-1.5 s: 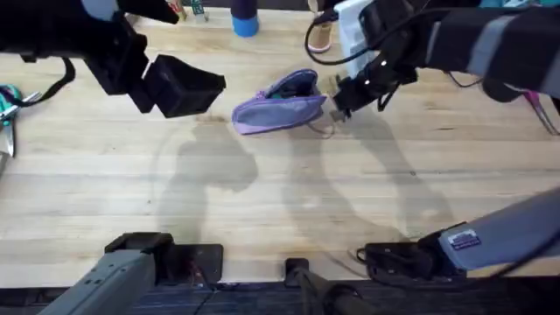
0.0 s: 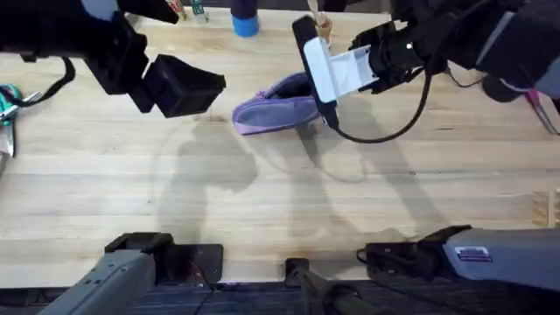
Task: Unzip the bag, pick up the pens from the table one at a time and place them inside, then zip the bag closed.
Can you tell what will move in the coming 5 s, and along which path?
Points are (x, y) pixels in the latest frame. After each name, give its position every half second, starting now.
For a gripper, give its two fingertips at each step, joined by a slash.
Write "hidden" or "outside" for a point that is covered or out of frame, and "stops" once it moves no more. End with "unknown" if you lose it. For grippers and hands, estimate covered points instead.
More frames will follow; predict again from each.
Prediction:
robot's left gripper: (180, 18)/(221, 72) (180, 18)/(221, 72) (180, 18)/(221, 72) (180, 18)/(221, 72) (180, 18)/(221, 72) (180, 18)/(221, 72) (180, 18)/(221, 72) (168, 4)/(210, 64) (167, 19)/(192, 66) (188, 49)/(198, 85) (199, 62)/(205, 93)
robot's right gripper: (352, 74)/(352, 74) (357, 75)/(357, 75) (346, 82)/(346, 82) (322, 87)/(322, 87) (294, 94)/(294, 94) (295, 114)/(280, 77) (292, 114)/(285, 73) (286, 86)/(305, 39) (284, 70)/(321, 41) (291, 57)/(336, 37) (293, 42)/(343, 35)

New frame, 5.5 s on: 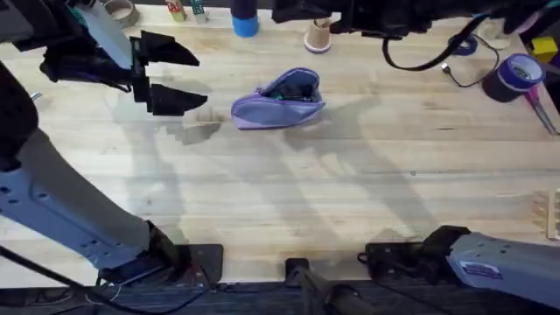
robot's right gripper: (282, 15)/(333, 25) (245, 27)/(294, 33) (238, 75)/(279, 73) (230, 84)/(270, 79) (227, 77)/(268, 69) (237, 91)/(275, 82) (255, 96)/(268, 92) (260, 95)/(260, 95) (260, 85)/(260, 85) (261, 84)/(261, 84) (261, 81)/(261, 81)

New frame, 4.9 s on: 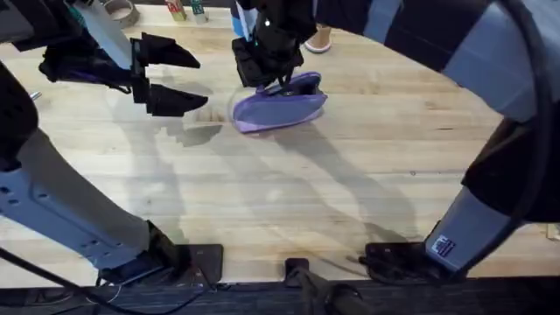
robot's left gripper: (199, 64)/(206, 94) (223, 75)/(226, 106) (254, 86)/(253, 117) (255, 103)/(254, 104) (255, 104)/(255, 104) (255, 103)/(255, 103) (255, 103)/(255, 103) (256, 103)/(256, 103) (256, 105)/(256, 105) (256, 105)/(256, 105) (256, 98)/(256, 112)
robot's right gripper: (261, 81)/(261, 81) (261, 80)/(261, 80) (261, 80)/(261, 80) (260, 79)/(261, 79) (273, 76)/(274, 76) (301, 77)/(301, 77) (326, 69)/(326, 69) (339, 70)/(339, 70) (341, 92)/(341, 92) (357, 64)/(362, 63) (351, 58)/(397, 51)

